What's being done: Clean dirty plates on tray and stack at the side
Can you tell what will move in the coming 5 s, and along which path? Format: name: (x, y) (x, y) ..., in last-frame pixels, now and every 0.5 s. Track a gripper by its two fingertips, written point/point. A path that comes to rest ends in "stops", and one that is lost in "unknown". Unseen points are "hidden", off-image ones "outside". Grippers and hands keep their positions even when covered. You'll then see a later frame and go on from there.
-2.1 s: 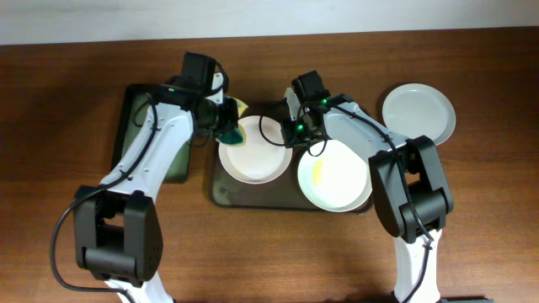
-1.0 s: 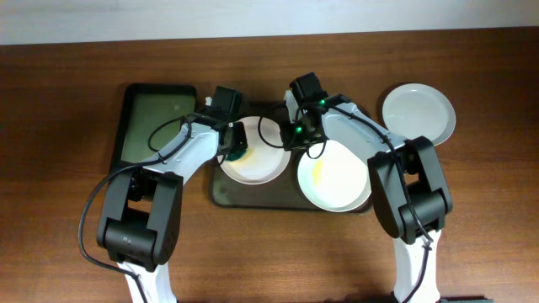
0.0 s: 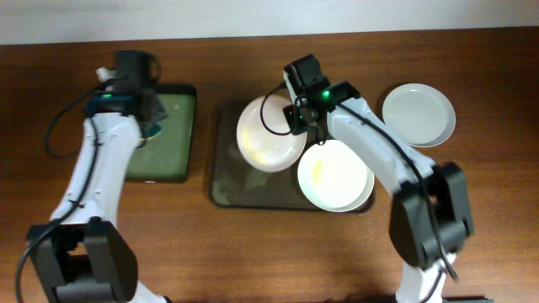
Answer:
pink plate: (271, 134) (266, 110) (288, 91) (348, 82) (421, 82) (422, 107) (417, 112) stops
green and yellow sponge: (150, 120) (147, 129) (145, 135) stops
robot's left gripper: (140, 117)/(140, 117) (134, 132)/(134, 132) (137, 132)/(137, 132) (139, 132)/(139, 132) stops
robot's right gripper: (301, 118)/(301, 118) (272, 80)/(272, 79) (275, 80)/(275, 80) (321, 77)/(321, 77) (465, 94)/(465, 95) (461, 111)/(466, 115) (432, 124)/(438, 128) (354, 139)/(378, 141) (343, 156)/(363, 152) (346, 165)/(365, 160) (343, 145)/(362, 138)

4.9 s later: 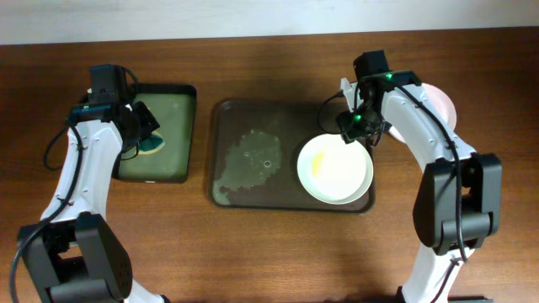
white plate: (335, 168) (329, 171) (323, 173) (313, 168) (296, 154) (292, 157) (291, 157) (290, 155) (286, 150) (281, 158) (278, 164)
green and yellow sponge: (149, 134) (149, 134) (149, 134) (166, 131) (207, 125) (230, 132) (236, 134) (246, 136) (264, 140) (271, 141) (272, 149)
robot's left gripper: (142, 132)/(142, 132) (142, 132)/(142, 132) (142, 132)/(142, 132) (150, 128)/(150, 128) (207, 124)/(207, 124) (235, 130)/(235, 130) (236, 134)/(236, 134) (246, 133)/(246, 133) (267, 139)/(267, 139) (276, 138)/(276, 138) (278, 148)/(278, 148)
robot's right gripper: (343, 138)/(364, 131) (348, 165)/(365, 159) (343, 179)/(359, 177) (348, 178)/(349, 178) (328, 147)/(328, 147) (326, 157)/(334, 157) (321, 159)/(329, 161) (323, 156)/(323, 156) (319, 148)/(320, 148) (317, 151)/(317, 151) (309, 154)/(309, 154)

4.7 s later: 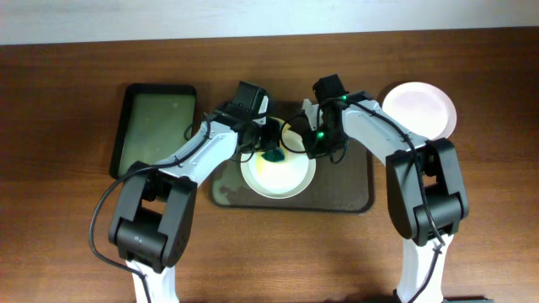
white plate: (278, 163) (277, 164) (277, 164) (274, 163) (274, 162) (273, 159) (285, 140) (280, 111) (270, 98) (274, 108) (277, 133)
green and yellow sponge: (272, 142) (271, 154) (262, 157) (259, 147) (268, 161) (237, 149) (193, 133) (153, 132) (140, 135) (143, 134) (181, 124)
robot's left gripper: (277, 140)/(277, 140) (276, 154)/(276, 154) (265, 158)/(265, 158) (246, 142)/(246, 142) (273, 163)/(273, 163) (240, 155)/(240, 155) (190, 122)/(190, 122) (135, 130)/(135, 130) (134, 134)/(134, 134) (135, 134)/(135, 134) (175, 121)/(175, 121)
robot's right gripper: (309, 154)/(310, 154) (309, 154)/(309, 154) (309, 154)/(310, 154) (308, 154)/(308, 154) (308, 154)/(308, 154) (306, 154)/(306, 154) (317, 134)/(317, 134) (306, 80)/(306, 80) (278, 76)/(278, 76) (289, 93)/(289, 93) (313, 130)/(313, 129)

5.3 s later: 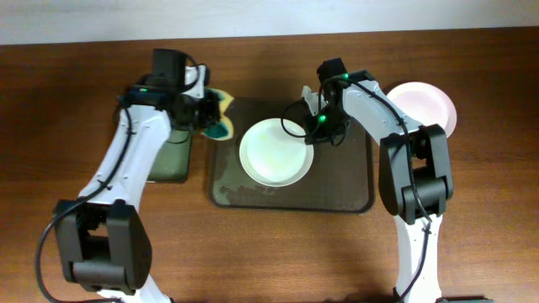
white plate: (276, 152) (274, 151) (272, 151) (270, 144) (272, 154) (274, 135) (273, 100) (279, 93) (275, 91) (272, 109) (324, 90)
green and yellow sponge: (218, 115) (244, 123) (270, 131) (258, 105) (215, 82) (180, 97) (155, 136) (157, 141) (150, 141) stops
robot's left gripper: (220, 114)/(220, 114) (273, 129)/(273, 129) (270, 125)/(270, 125) (251, 102)/(251, 102) (205, 80)/(205, 80) (150, 115)/(150, 115) (153, 134)/(153, 134) (145, 143)/(169, 134) (128, 123)/(165, 106) (122, 113)/(159, 96) (122, 114)/(160, 96)
robot's right gripper: (307, 143)/(307, 143) (304, 142)/(305, 142) (303, 143)/(303, 143) (302, 142)/(303, 142) (302, 145)/(302, 145) (317, 105)/(317, 105) (287, 79)/(287, 79) (286, 74)/(286, 74) (286, 74)/(286, 74) (280, 76)/(281, 76) (330, 80)/(331, 80)

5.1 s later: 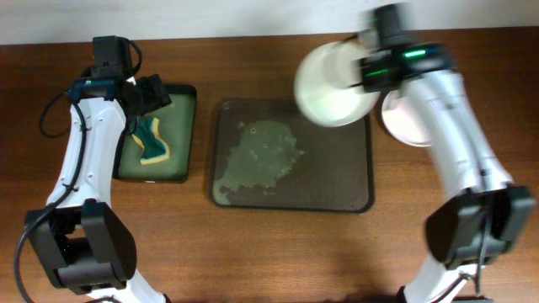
white plate: (337, 84) (364, 93) (391, 103) (418, 112) stops
robot's right gripper: (374, 75)/(374, 75) (458, 117)/(459, 117) (448, 117)/(461, 128) (431, 131)/(458, 143) (372, 175)/(412, 179) (370, 179)/(410, 183) (357, 185)/(398, 166) (355, 192)/(397, 173) (365, 186)/(409, 173) (376, 185)/(420, 180) (375, 185)/(420, 180)

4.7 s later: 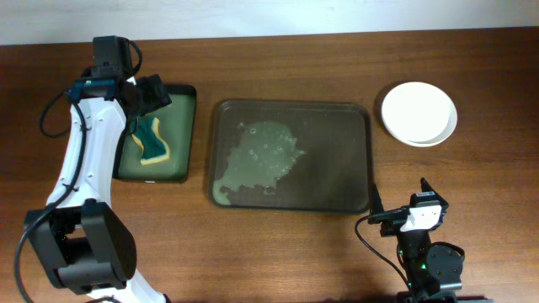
robot's left gripper: (122, 114)/(160, 96) (122, 114)/(160, 96) (120, 117)/(159, 100) (118, 140)/(161, 129) (144, 177)/(188, 182) (143, 192)/(187, 195) (137, 190)/(183, 192) (127, 196)/(171, 189) stops

